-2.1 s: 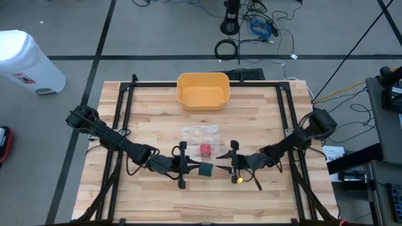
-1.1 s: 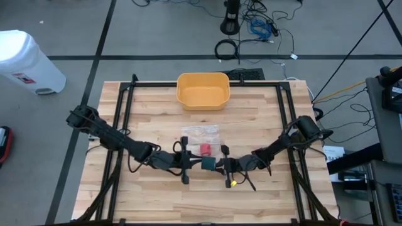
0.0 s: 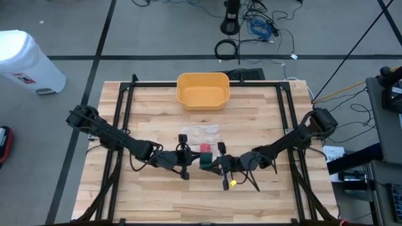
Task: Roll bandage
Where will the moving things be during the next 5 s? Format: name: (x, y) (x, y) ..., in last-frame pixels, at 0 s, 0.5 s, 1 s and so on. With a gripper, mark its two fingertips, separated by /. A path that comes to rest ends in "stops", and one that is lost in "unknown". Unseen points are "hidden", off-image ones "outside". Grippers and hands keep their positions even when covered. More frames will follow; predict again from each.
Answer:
robot's left gripper: (203, 153)/(203, 153) (201, 156)/(201, 156) (201, 159)/(201, 159) (200, 161)/(200, 162) (201, 163)/(201, 163) (201, 161)/(201, 161) (202, 158)/(202, 159) stops
robot's right gripper: (202, 168)/(202, 168) (201, 163)/(201, 162) (199, 161)/(200, 159) (210, 160)/(210, 155) (207, 164)/(206, 158) (205, 165)/(204, 160) (204, 161)/(204, 158) (203, 159)/(203, 159) (207, 153)/(207, 153) (206, 153)/(206, 151) (208, 154)/(209, 148)

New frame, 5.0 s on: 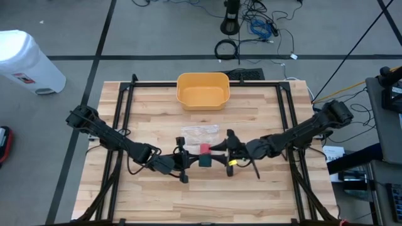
dark green bandage roll: (205, 161) (206, 160) (208, 166) (209, 170) (213, 170) (219, 169) (225, 167) (229, 169) stops
robot's left gripper: (201, 156)/(201, 156) (202, 157)/(202, 157) (205, 164)/(205, 164) (205, 166)/(205, 166) (207, 165)/(207, 165) (199, 152)/(200, 161) (193, 146)/(195, 155) (193, 147)/(195, 156) (192, 147)/(194, 155) (187, 143)/(190, 151) (186, 143)/(189, 151)
robot's right gripper: (208, 154)/(209, 148) (205, 159)/(206, 154) (220, 168)/(221, 161) (214, 169)/(214, 161) (212, 165)/(212, 162) (217, 155)/(217, 155) (231, 158)/(232, 158) (234, 170)/(236, 159) (222, 145)/(225, 137) (214, 129)/(216, 122) (215, 131)/(216, 127)

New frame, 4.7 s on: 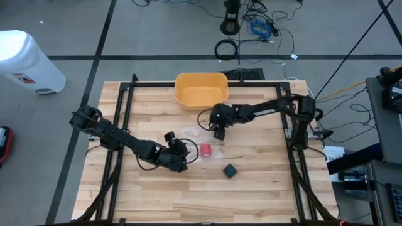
red bandage roll: (205, 149) (207, 148) (211, 154) (215, 160) (217, 162) (219, 158) hidden (217, 153) (217, 153) (219, 149) (218, 139)
clear plastic bag: (202, 143) (203, 143) (205, 151) (206, 159) (208, 164) (210, 159) (208, 154) (207, 153) (207, 154) (207, 152) (206, 142)
robot's left gripper: (186, 143)/(189, 151) (185, 141)/(188, 149) (184, 133)/(187, 142) (196, 145)/(197, 155) (199, 147)/(199, 157) (200, 148)/(201, 157) (197, 146)/(198, 150) (184, 143)/(185, 145) stops
robot's right gripper: (213, 129)/(215, 122) (217, 129)/(217, 128) (218, 127)/(218, 127) (219, 142)/(219, 142) (221, 148)/(221, 148) (219, 149)/(219, 149) (214, 150)/(214, 150) (204, 135)/(204, 133) (210, 142)/(212, 135) (212, 139)/(212, 138) (209, 127)/(209, 127)

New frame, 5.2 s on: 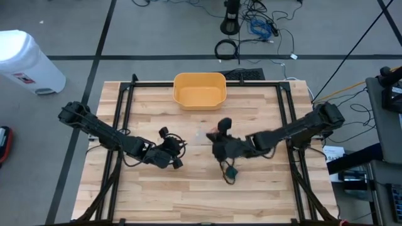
red bandage roll: (215, 133) (214, 152) (214, 153) (214, 154) (214, 154) (215, 154) hidden hidden (209, 159) (211, 160) (212, 160)
clear plastic bag: (205, 137) (203, 153) (202, 158) (202, 159) (203, 159) (205, 156) (205, 154) (206, 155) (207, 156) (209, 158) (210, 159)
robot's left gripper: (186, 141)/(187, 143) (192, 150)/(192, 153) (194, 154)/(194, 157) (194, 156)/(194, 160) (194, 157)/(195, 160) (197, 157)/(197, 160) (197, 153)/(197, 156) (197, 153)/(197, 153) (196, 151)/(196, 151) (204, 160)/(204, 160) (207, 155)/(207, 155)
robot's right gripper: (207, 133)/(207, 133) (209, 143)/(209, 143) (209, 149)/(209, 149) (209, 150)/(209, 150) (209, 151)/(209, 151) (209, 150)/(209, 150) (209, 151)/(209, 151) (209, 149)/(209, 149) (214, 159)/(213, 155) (208, 155)/(208, 149) (208, 158)/(207, 152)

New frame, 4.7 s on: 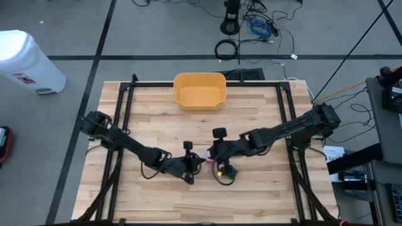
red bandage roll: (212, 160) (212, 161) (213, 161) (213, 161) (213, 161) (213, 161) (212, 160) (210, 156) (208, 152) (204, 149) (199, 148)
clear plastic bag: (210, 159) (210, 159) (209, 159) (209, 158) (209, 159) (209, 159) (209, 159) (208, 156) (206, 153) (204, 150) (203, 152)
robot's left gripper: (205, 160)/(205, 160) (207, 156)/(207, 156) (207, 158)/(207, 158) (196, 148)/(196, 148) (200, 151)/(200, 154) (200, 146)/(200, 152) (201, 146)/(201, 147) (199, 137)/(199, 137) (196, 135)/(196, 135) (198, 140)/(198, 140) (201, 138)/(201, 138)
robot's right gripper: (209, 157)/(208, 151) (209, 155)/(208, 149) (209, 151)/(208, 145) (212, 147)/(212, 146) (212, 151)/(212, 150) (212, 151)/(212, 150) (211, 152)/(211, 152) (211, 143)/(210, 139) (207, 148)/(205, 143) (207, 144)/(206, 141) (210, 146)/(210, 146)

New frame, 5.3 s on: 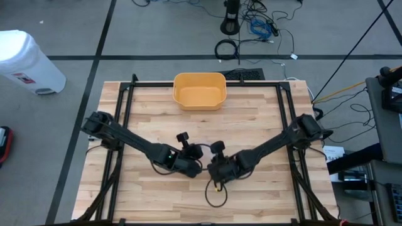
dark green bandage roll: hidden hidden hidden hidden (231, 172) (230, 172) (229, 170) (225, 167) (222, 165) (218, 161) (216, 157)
robot's left gripper: (201, 146)/(201, 146) (206, 152)/(206, 152) (205, 152)/(205, 152) (205, 153)/(205, 153) (205, 154)/(205, 154) (206, 152)/(206, 152) (206, 152)/(206, 152) (206, 152)/(206, 152) (209, 155)/(209, 155) (215, 161)/(215, 161) (215, 163)/(215, 163)
robot's right gripper: (212, 160)/(212, 160) (216, 174)/(216, 174) (216, 173)/(216, 173) (227, 175)/(228, 166) (240, 179)/(242, 172) (236, 177)/(237, 169) (233, 170)/(233, 166) (228, 171)/(228, 171) (218, 160)/(218, 160) (220, 155)/(220, 155) (216, 151)/(216, 151)

